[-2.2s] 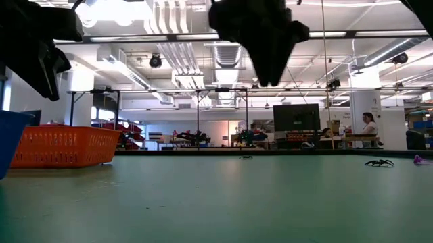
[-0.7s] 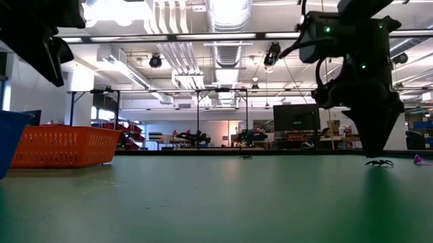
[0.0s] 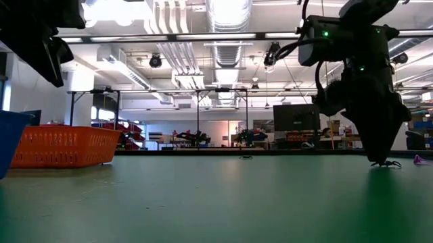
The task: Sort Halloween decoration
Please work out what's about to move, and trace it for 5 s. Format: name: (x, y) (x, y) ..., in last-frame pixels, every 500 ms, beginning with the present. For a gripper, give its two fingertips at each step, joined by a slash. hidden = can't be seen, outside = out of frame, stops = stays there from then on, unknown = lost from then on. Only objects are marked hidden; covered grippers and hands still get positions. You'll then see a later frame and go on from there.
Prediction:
black toy spider: (386, 164) (393, 164) (400, 165) (377, 148) (292, 103) (167, 53) (64, 42) hidden hidden hidden hidden
blue plastic bin: (11, 142) (11, 142) (11, 142) (11, 142) (11, 142) (11, 142) (11, 142) (11, 142) (7, 135) (5, 132) (5, 132)
robot's right gripper: (377, 161)/(383, 162) (397, 179)/(402, 179) (401, 184)/(401, 184) (374, 145)/(374, 145) (281, 103)/(281, 103) (176, 71)/(176, 71) (64, 49)/(64, 50) outside outside (95, 93)/(105, 101) (207, 135)/(211, 134)

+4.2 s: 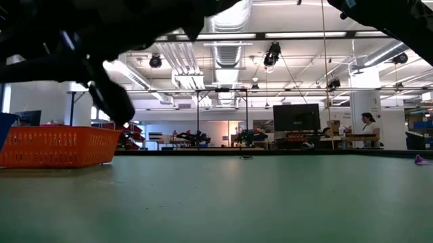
small black toy spider: (246, 157) (246, 157) (246, 157) (246, 157) (246, 157) (246, 157) (248, 157) (248, 157) (248, 144) (226, 132) (155, 89)
robot's right gripper: outside (180, 118)/(187, 120) (220, 145)/(225, 144) (233, 152)/(237, 151) (244, 144)/(249, 143) (244, 157)/(249, 157) (251, 164)/(256, 164) (255, 172)/(255, 172) (248, 143)/(248, 143) (230, 132)/(230, 133) (161, 91)/(161, 92)

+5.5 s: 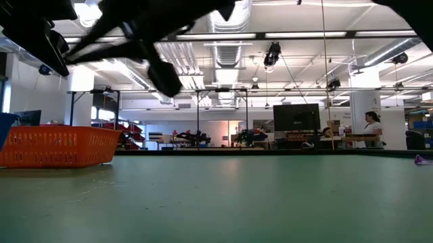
robot's right gripper: (76, 59)/(77, 60) outside outside (124, 69)/(138, 80) (244, 63)/(252, 65) (329, 121)/(333, 116) (386, 122)/(391, 119) (423, 146)/(428, 144) outside (431, 163)/outside (429, 171)/outside

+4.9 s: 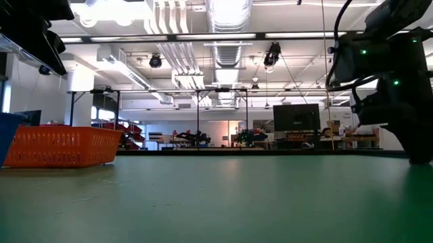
small purple decoration: (417, 161) (415, 161) (396, 154) (317, 131) (216, 109) (146, 102) (97, 95) (83, 106) hidden hidden hidden
robot's left gripper: (63, 73)/(60, 69) (64, 73)/(61, 69) (65, 73)/(61, 69) (65, 73)/(61, 69) (65, 73)/(61, 69) (64, 73)/(61, 69) (64, 72)/(61, 68) (64, 70)/(61, 66) (63, 69)/(60, 65) (50, 78)/(49, 75) (89, 33)/(85, 24)
robot's right gripper: (426, 169)/(432, 167) outside (404, 156)/(404, 156) (324, 132)/(324, 132) (223, 111)/(223, 112) (151, 101)/(151, 101) (99, 94)/(99, 95) (89, 106)/(89, 106) (89, 96)/(96, 104) outside/(167, 7) outside

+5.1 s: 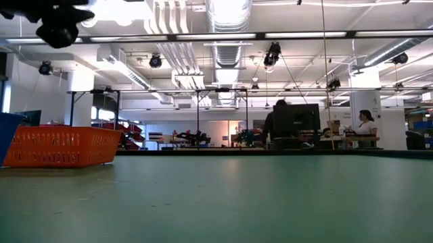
robot's left gripper: (93, 17)/(88, 7) (94, 26)/(88, 17) (96, 27)/(93, 18) (95, 24)/(92, 15) (94, 18)/(91, 9) (94, 19)/(91, 9) (94, 19)/(91, 10) (94, 21)/(91, 13) (94, 40)/(91, 33) (98, 58)/(95, 52) (100, 60)/(97, 55)

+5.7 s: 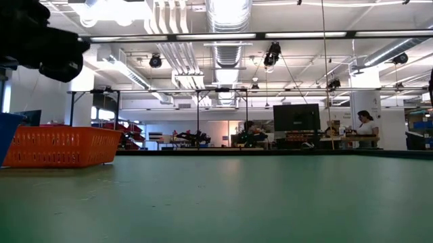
robot's left gripper: (88, 47)/(79, 41) (66, 29)/(52, 21) (66, 28)/(52, 19) (68, 27)/(53, 19) outside outside (61, 2)/outside (45, 26)/(26, 17) stops

